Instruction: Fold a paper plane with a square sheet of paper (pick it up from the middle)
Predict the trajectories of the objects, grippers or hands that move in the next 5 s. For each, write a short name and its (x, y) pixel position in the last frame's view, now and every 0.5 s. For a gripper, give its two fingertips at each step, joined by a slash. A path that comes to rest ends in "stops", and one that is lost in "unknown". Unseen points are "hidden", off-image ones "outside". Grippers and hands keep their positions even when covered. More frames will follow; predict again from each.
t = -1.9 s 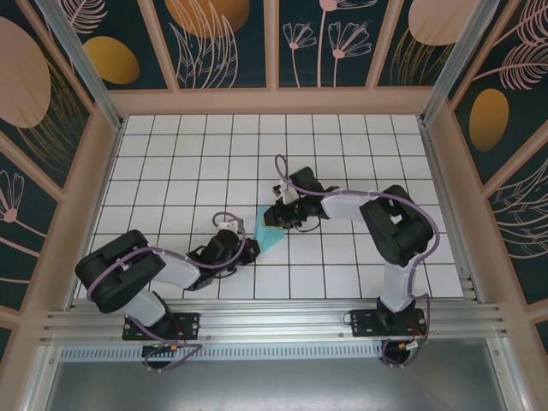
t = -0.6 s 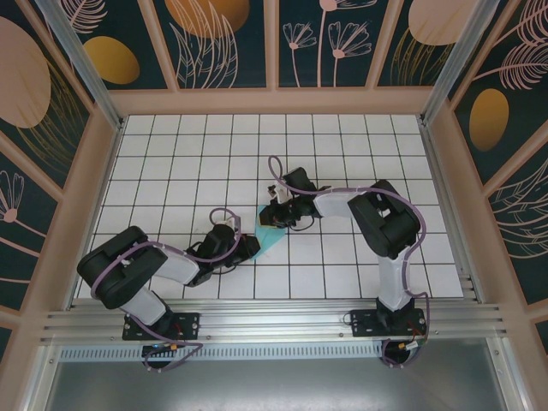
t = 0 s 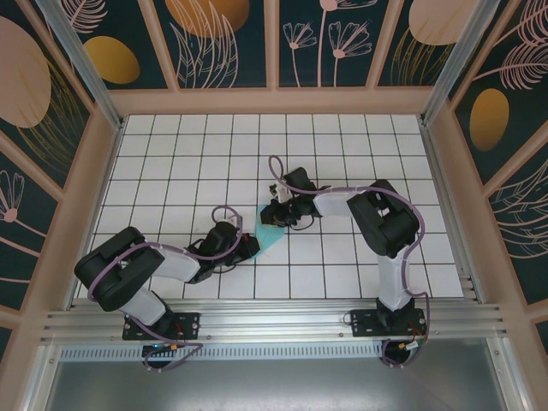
robot's left gripper: (258, 244)/(259, 244) (258, 243)/(259, 243) (255, 244)/(256, 244) (249, 244)/(254, 242) (246, 244)/(255, 240) (250, 243)/(253, 242) (249, 242)/(253, 241) (260, 227)/(261, 226) (262, 237)/(264, 236) (258, 243)/(259, 243) (259, 237)/(261, 236)

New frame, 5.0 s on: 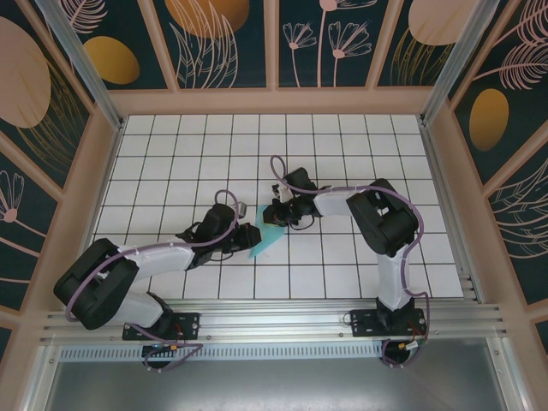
robot's left gripper: (260, 237)/(262, 236) (263, 246)/(265, 245) (259, 247)/(261, 246) (257, 251)/(258, 251) (252, 256)/(253, 255) (259, 235)/(262, 235) stops
robot's right gripper: (263, 222)/(265, 222) (263, 222)/(265, 222) (264, 222)/(266, 223) (264, 222)/(266, 223) (264, 222)/(266, 223) (264, 222)/(265, 223) (263, 222)/(265, 223) (266, 219)/(268, 220) (262, 227)/(263, 228) (267, 222)/(268, 222) (276, 212)/(277, 212)

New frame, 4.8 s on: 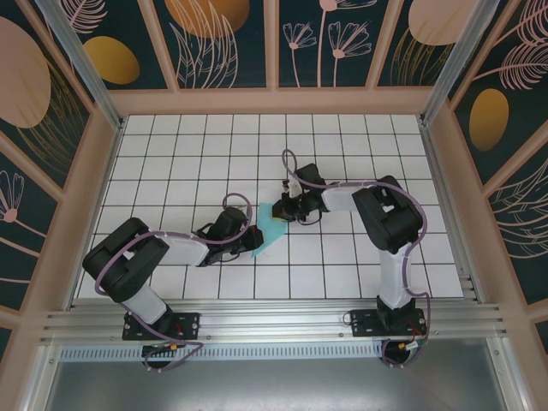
robot's left gripper: (261, 238)/(261, 238) (261, 238)/(262, 238) (261, 238)/(262, 238) (261, 238)/(262, 238) (261, 238)/(262, 238) (261, 238)/(261, 238) (263, 228)/(264, 228) (264, 238)/(265, 238) (258, 246)/(259, 246) (250, 254)/(250, 254) (261, 246)/(262, 245)
robot's right gripper: (272, 216)/(273, 216) (287, 200)/(288, 200) (271, 205)/(272, 206) (280, 206)/(281, 206) (285, 196)/(287, 197) (269, 220)/(270, 220) stops

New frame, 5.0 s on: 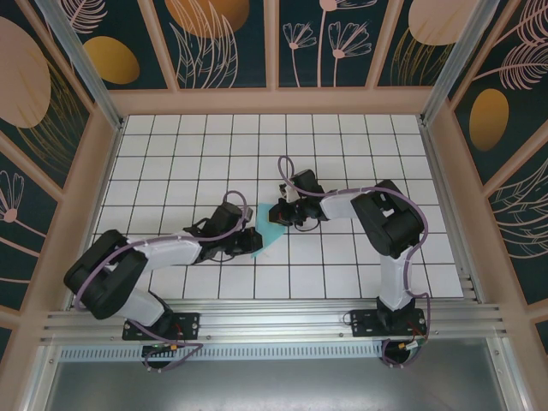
robot's left gripper: (261, 243)/(262, 243) (255, 253)/(255, 253) (250, 242)/(251, 241) (260, 232)/(261, 232) (261, 233)/(262, 233) (262, 234)/(263, 234) (258, 223)/(262, 223) (255, 226)/(261, 225) (257, 226)/(262, 226) (261, 228)/(265, 227) (264, 230)/(267, 229)
robot's right gripper: (269, 221)/(270, 221) (269, 220)/(270, 221) (269, 220)/(270, 220) (271, 210)/(276, 211) (283, 221)/(293, 225) (281, 221)/(289, 225) (280, 220)/(287, 224) (281, 221)/(288, 225) (278, 222)/(285, 226) (286, 220)/(294, 225) (283, 220)/(291, 224)

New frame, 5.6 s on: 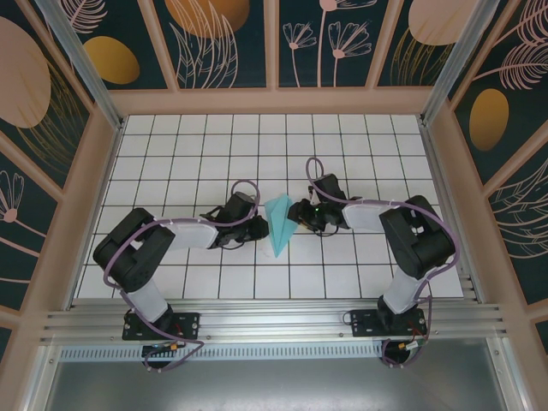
robot's left gripper: (263, 230)/(267, 230) (259, 225)/(272, 222) (266, 226)/(275, 224) (266, 226)/(272, 225) (266, 226)/(272, 225) (266, 226)/(272, 225) (267, 226)/(272, 225) (267, 226)/(271, 225) (267, 226)/(271, 225) (264, 228)/(271, 227) (235, 216)/(244, 213)
robot's right gripper: (289, 217)/(298, 221) (295, 211)/(305, 217) (293, 214)/(302, 220) (288, 217)/(296, 221) (291, 213)/(300, 217) (285, 217)/(293, 220) (274, 215)/(283, 220) (276, 218)/(284, 223) (275, 217)/(280, 220) (279, 215)/(279, 216) (299, 197)/(300, 197)

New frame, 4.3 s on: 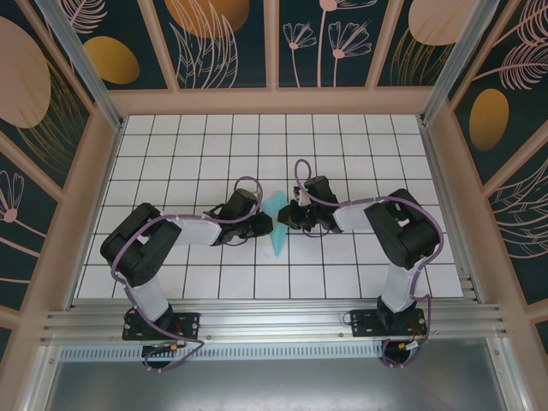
robot's left gripper: (267, 227)/(271, 226) (249, 215)/(257, 213) (214, 220)/(223, 215) (213, 227)/(222, 221) (238, 230)/(248, 225) (245, 230)/(255, 226) (254, 229)/(265, 224) (258, 228)/(270, 220) (263, 226)/(273, 219) (270, 222)/(271, 221) (270, 221)/(270, 221)
robot's right gripper: (277, 219)/(278, 220) (293, 194)/(293, 194) (289, 216)/(290, 216) (255, 218)/(277, 215) (284, 221)/(284, 222) (279, 228)/(280, 228) (283, 230)/(284, 230) (285, 230)/(286, 230) (286, 229)/(287, 230) (285, 229)/(287, 230) (285, 225)/(291, 228)

